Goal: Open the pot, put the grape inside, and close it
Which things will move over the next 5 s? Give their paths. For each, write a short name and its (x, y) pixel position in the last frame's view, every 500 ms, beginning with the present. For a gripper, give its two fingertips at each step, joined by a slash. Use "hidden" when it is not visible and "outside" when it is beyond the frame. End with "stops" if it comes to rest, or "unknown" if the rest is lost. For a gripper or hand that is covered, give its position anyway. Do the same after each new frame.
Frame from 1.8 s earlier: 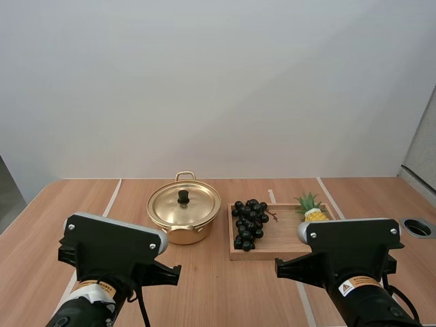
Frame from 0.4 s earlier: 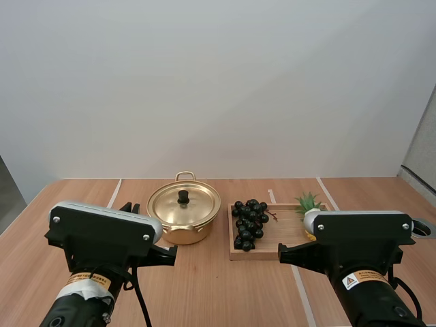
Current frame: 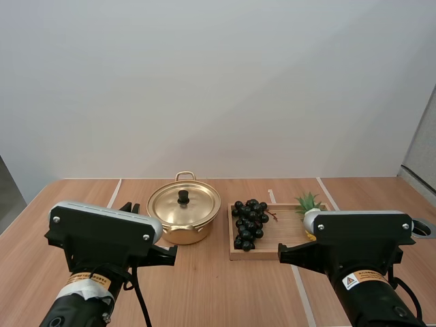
robot's left gripper: (131, 209)/(136, 210) (123, 192)/(129, 193) (69, 114)/(77, 115) outside outside outside outside outside (124, 98)/(164, 106) (146, 140)/(180, 145) (156, 156)/(186, 161)
robot's right gripper: (322, 224)/(322, 224) (337, 196)/(337, 196) (366, 121)/(366, 121) outside outside outside outside outside stops

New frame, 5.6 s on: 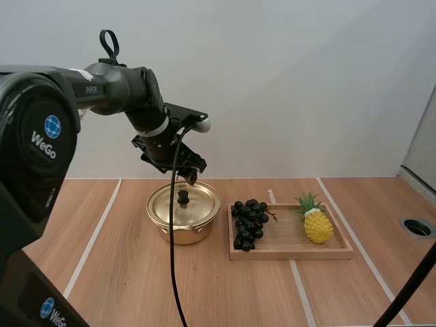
gold pot lid with black knob: (184, 204) (184, 204) (183, 202) (180, 167) (177, 124) (174, 90) hidden hidden hidden hidden hidden
robot's left gripper: (169, 169)/(195, 180) (172, 183)/(197, 192) (175, 187)/(195, 194) (182, 188)/(192, 191) (181, 135)/(191, 138) (164, 41)/(178, 45) outside outside outside outside outside
robot's right gripper: outside outside outside outside outside outside outside (273, 74)/(310, 78) (251, 165)/(282, 165) (252, 201)/(282, 200) (234, 212)/(262, 209)

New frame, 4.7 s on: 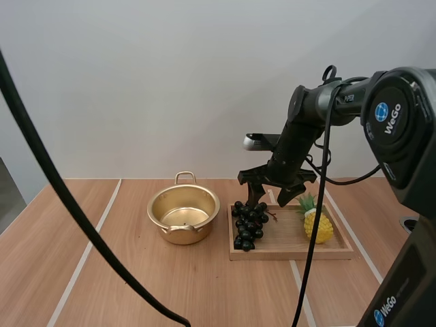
bunch of dark grapes: (249, 223) (250, 223) (250, 223) (251, 215) (248, 188) (230, 170) (189, 173) (182, 188) (184, 204) (183, 208) (183, 208)
robot's right gripper: (250, 204)/(279, 203) (240, 222)/(268, 217) (243, 223)/(266, 218) (251, 218)/(259, 216) (245, 185)/(251, 184) (236, 152)/(241, 151) (189, 163)/(193, 161) (187, 181)/(191, 179) (188, 206)/(191, 204) (187, 216)/(191, 215) (187, 216)/(191, 215)

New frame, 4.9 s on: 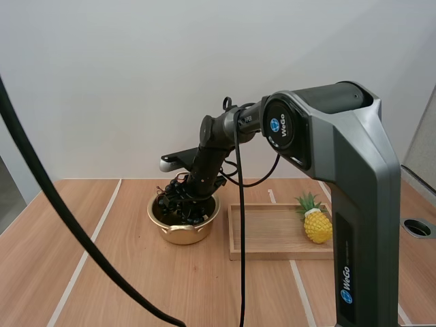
robot's right gripper: (187, 216)/(191, 215) (176, 214)/(200, 205) (175, 207)/(199, 198) (174, 203)/(198, 193) (160, 208)/(183, 197) (161, 213)/(183, 201) (176, 198)/(178, 196) (194, 130)/(194, 130) outside outside outside

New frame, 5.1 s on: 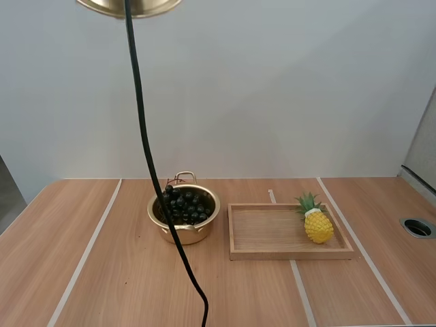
gold pot lid with black knob: (128, 1) (158, 84) (173, 134) (177, 164) (183, 182) (183, 190) (183, 199) (182, 204) stops
robot's left gripper: outside (155, 60)/(170, 63) (171, 113)/(184, 117) (177, 146)/(188, 149) (183, 164)/(193, 167) (182, 175)/(193, 178) (183, 186)/(194, 189) (181, 191)/(191, 194) (180, 191)/(191, 194) (170, 160)/(198, 169) (168, 143)/(197, 151)

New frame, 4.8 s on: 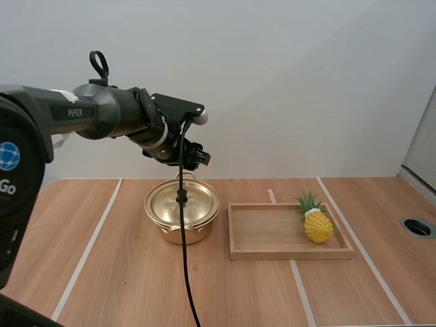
robot's left gripper: (171, 155)/(199, 164) (151, 65)/(177, 76) outside outside outside (55, 39)/(55, 39) (41, 102)/(41, 102) (63, 140)/(63, 140) (109, 200)/(109, 200) (108, 230)/(108, 230) (117, 204)/(117, 204)
robot's right gripper: outside outside outside outside outside (396, 67)/(396, 67) (370, 105)/(370, 105) (352, 119)/(352, 119) (329, 194)/(329, 194) (318, 235)/(318, 235) (317, 235)/(318, 235)

